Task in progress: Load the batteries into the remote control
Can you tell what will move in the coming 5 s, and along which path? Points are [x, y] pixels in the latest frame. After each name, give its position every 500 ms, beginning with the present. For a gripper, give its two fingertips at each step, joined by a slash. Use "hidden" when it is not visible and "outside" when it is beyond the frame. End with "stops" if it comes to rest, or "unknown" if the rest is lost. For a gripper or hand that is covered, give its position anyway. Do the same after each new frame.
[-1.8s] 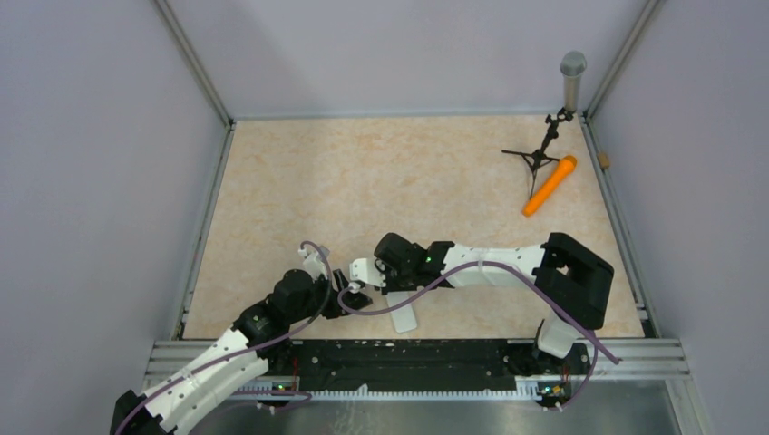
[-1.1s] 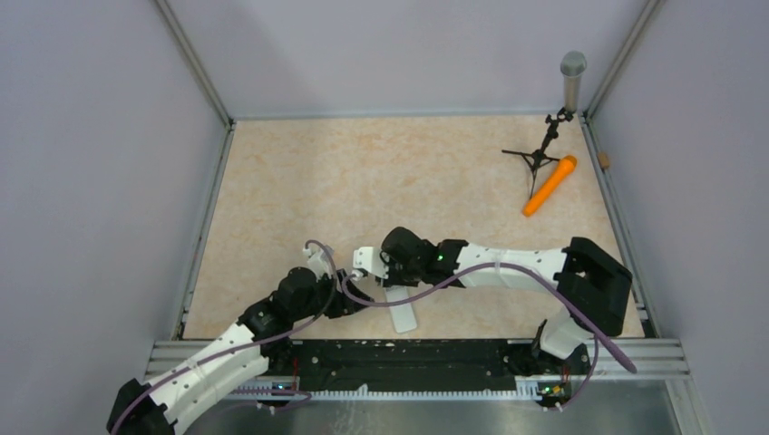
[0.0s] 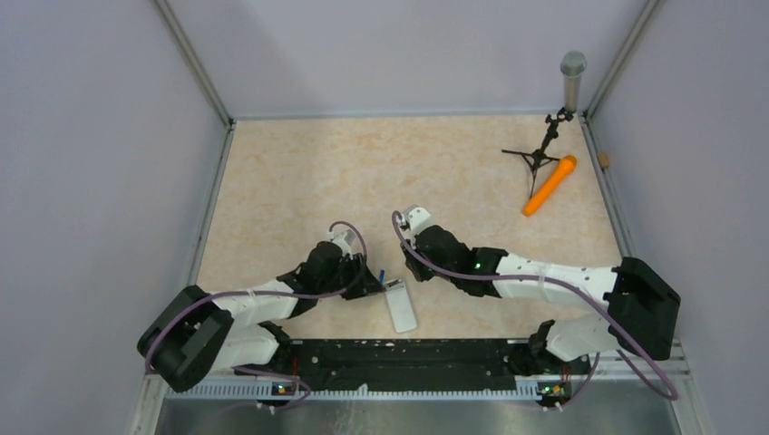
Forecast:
robot's right gripper: [407, 262]/[413, 258] [402, 268]/[408, 265] [401, 276]/[405, 274] [400, 279]/[403, 278] [400, 281]/[401, 280] [397, 279]/[398, 279] [396, 280]/[397, 280] [395, 280]/[395, 280] [394, 282]/[396, 281] [397, 270]/[401, 268] [423, 288]/[426, 287]

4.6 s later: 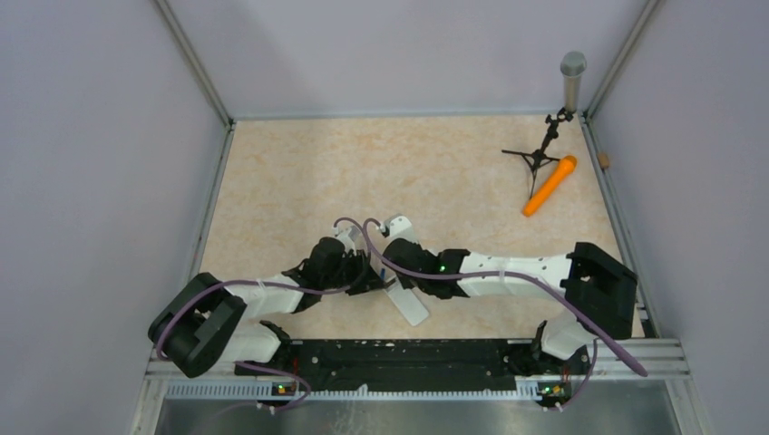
robot's left gripper: [383, 285]/[386, 284] [379, 285]/[387, 283] [372, 292]/[380, 290] [363, 289]/[372, 287] [354, 292]/[364, 290] stops
robot's right gripper: [401, 271]/[405, 268] [428, 293]/[429, 292] [419, 308]/[419, 308] [399, 325]/[399, 325] [377, 317]/[377, 317] [382, 297]/[383, 297] [381, 268]/[391, 264] [382, 257]/[394, 252] [379, 267]/[389, 263] [377, 266]/[381, 264] [375, 264]/[376, 264]

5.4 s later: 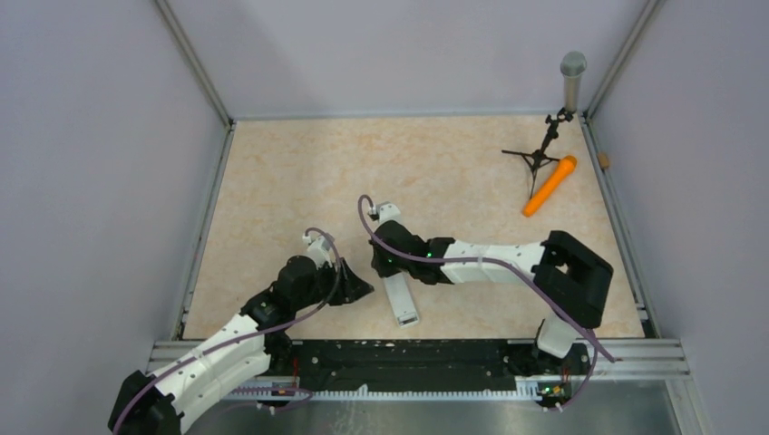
blue battery: hidden hidden hidden [377, 275] [378, 281] [380, 294] [381, 302] hidden hidden hidden hidden
robot's left gripper: [361, 288]/[372, 287] [376, 284]/[382, 282] [385, 280]/[388, 279] [386, 280]/[386, 280] [386, 286]/[386, 286] [387, 308]/[387, 308] [385, 319]/[385, 319] [386, 329]/[386, 329] [386, 334]/[386, 334] [385, 338]/[386, 338] [384, 324]/[389, 326]
robot's right gripper: [374, 263]/[375, 263] [376, 267]/[377, 267] [374, 267]/[375, 266] [374, 265]/[374, 265] [379, 267]/[386, 265] [391, 273]/[399, 260] [395, 305]/[393, 284] [388, 314]/[380, 298] [388, 318]/[381, 310] [387, 319]/[386, 319] [410, 315]/[409, 314]

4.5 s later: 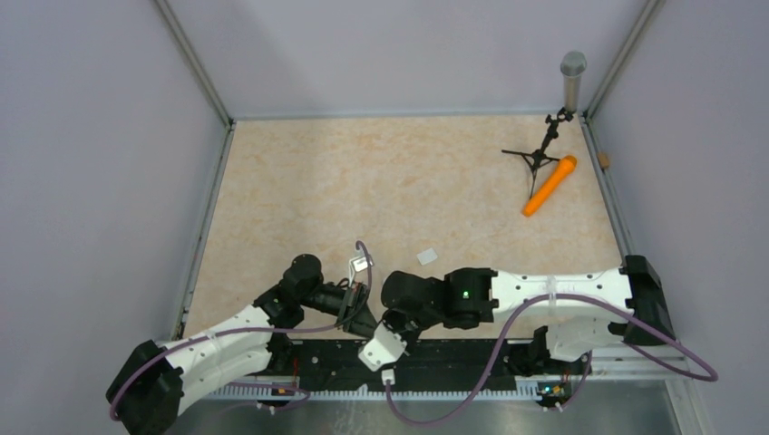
robot's left gripper: [385, 338]/[385, 338] [384, 324]/[389, 326] [376, 308]/[386, 309] [370, 301]/[382, 300] [368, 302]/[380, 301] [367, 302]/[380, 301] [368, 304]/[381, 303] [374, 307]/[385, 307] [383, 315]/[390, 314] [389, 318]/[394, 318] [394, 317]/[397, 317]
robot's right gripper: [386, 319]/[385, 319] [410, 316]/[409, 315] [416, 304]/[415, 303] [419, 308]/[419, 307] [416, 309]/[416, 308] [415, 310]/[414, 308] [414, 314]/[411, 305] [412, 304]/[412, 294] [416, 293]/[422, 286] [416, 308]/[423, 304] [411, 307]/[416, 304]

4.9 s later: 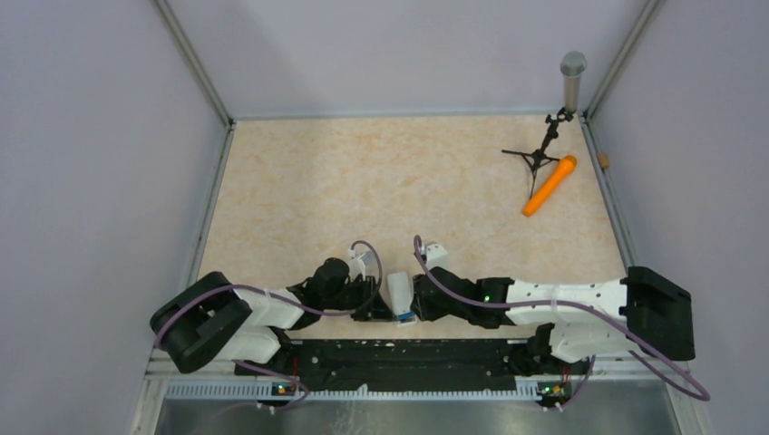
robot's left gripper: [393, 317]/[396, 317] [395, 316]/[397, 316] [394, 317]/[396, 317] [394, 318]/[396, 317] [395, 318]/[396, 318] [396, 318]/[396, 318] [396, 321]/[397, 321] [398, 315]/[399, 315] [390, 305]/[395, 305] [378, 301]/[393, 302] [372, 298]/[391, 299]
robot's right gripper: [412, 306]/[417, 304] [409, 309]/[413, 307] [411, 309]/[414, 308] [411, 310]/[413, 309] [409, 312]/[411, 311] [410, 312]/[410, 312] [396, 314]/[396, 314] [414, 307]/[418, 305] [428, 272]/[451, 263] [419, 259]/[444, 247] [416, 265]/[439, 253]

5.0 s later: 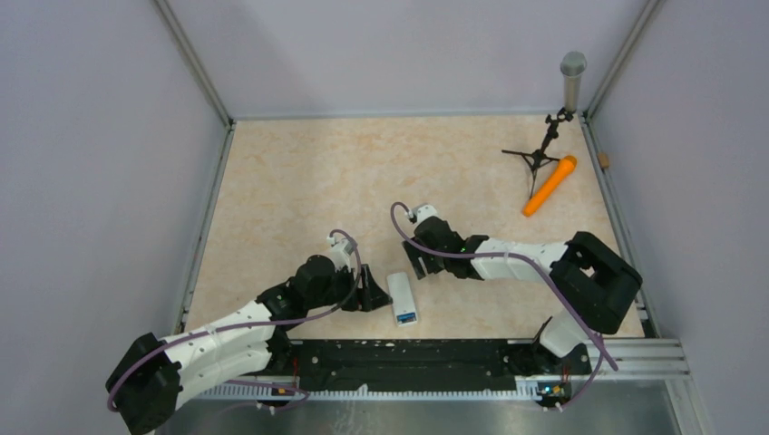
robot's left gripper: [372, 298]/[391, 299] [372, 298]/[392, 299] [372, 298]/[392, 299] [372, 299]/[393, 300] [385, 312]/[403, 313] [401, 320]/[418, 322] [401, 318]/[418, 320] [376, 303]/[398, 308] [363, 296]/[386, 300] stops
robot's right gripper: [416, 266]/[439, 253] [417, 262]/[435, 254] [420, 261]/[434, 255] [423, 262]/[437, 256] [423, 277]/[437, 270] [431, 296]/[446, 289] [438, 306]/[452, 298] [431, 313]/[443, 303] [417, 319]/[429, 307] stops

